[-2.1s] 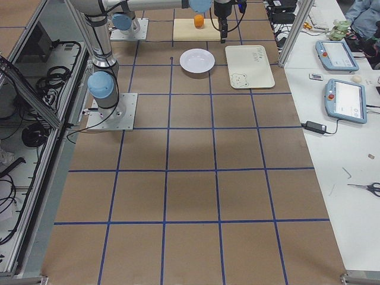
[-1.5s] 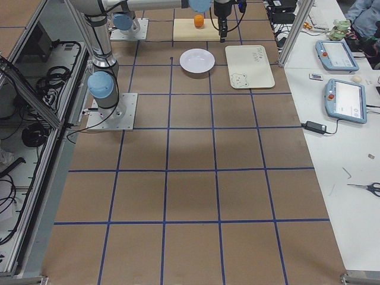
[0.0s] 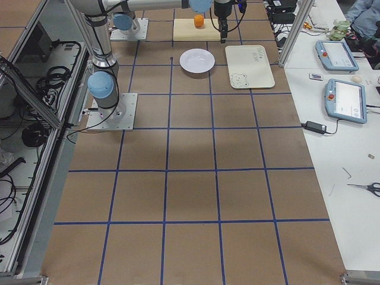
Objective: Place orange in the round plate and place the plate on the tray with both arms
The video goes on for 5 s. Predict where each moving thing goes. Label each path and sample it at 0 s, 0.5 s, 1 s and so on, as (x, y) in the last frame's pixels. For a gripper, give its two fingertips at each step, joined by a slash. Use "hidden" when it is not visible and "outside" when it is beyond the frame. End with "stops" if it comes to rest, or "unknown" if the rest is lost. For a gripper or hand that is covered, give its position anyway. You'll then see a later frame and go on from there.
orange: (199, 21) (199, 21) (199, 21) (199, 21) (199, 21) (199, 21) (199, 21) (199, 21) (201, 24) (206, 30) (210, 36)
robot's left gripper: outside outside outside outside outside/(206, 3) (201, 9)/(203, 16) (199, 15)/(201, 21) (199, 18)/(200, 24) (201, 17)/(203, 22) (210, 19)/(213, 24) (212, 31)/(216, 35)

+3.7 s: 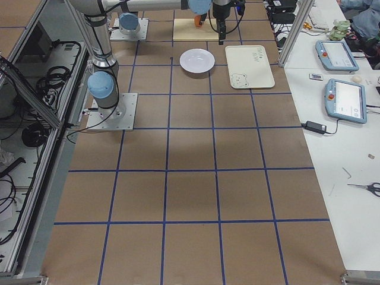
orange: (199, 21) (203, 27) (208, 33) (209, 40) (201, 52) (200, 56) (201, 59) hidden hidden hidden hidden
robot's left gripper: (199, 19)/(200, 24) (204, 16)/(206, 21) (213, 23)/(217, 28) (210, 38)/(213, 43) (202, 51)/(203, 57) (202, 47)/(204, 55) (212, 33)/(215, 41) (216, 19)/(220, 26) (216, 8)/(221, 14) outside/(221, 4) outside/(220, 0)
robot's right gripper: (219, 33)/(221, 44) (219, 33)/(221, 44) (219, 33)/(221, 44) (219, 34)/(221, 45) (218, 36)/(220, 47) (217, 39)/(219, 50) (214, 46)/(215, 59) (204, 59)/(204, 72) (199, 64)/(199, 78) (198, 66)/(197, 79) (197, 66)/(196, 78)

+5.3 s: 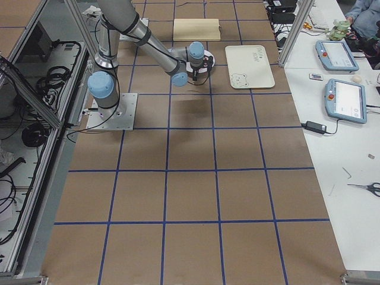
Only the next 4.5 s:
white round plate: (197, 61) (199, 60) (201, 59) (213, 55) (225, 52) (236, 51) (241, 55) (247, 60) (250, 62) (250, 63)
robot's right gripper: (197, 65)/(195, 76) (196, 69)/(195, 73) (200, 68)/(199, 69) (205, 65)/(205, 66) (217, 60)/(217, 61) (243, 59)/(242, 60) (249, 65)/(249, 66) (248, 69)/(247, 72) (254, 66)/(253, 77) (247, 53)/(248, 67)

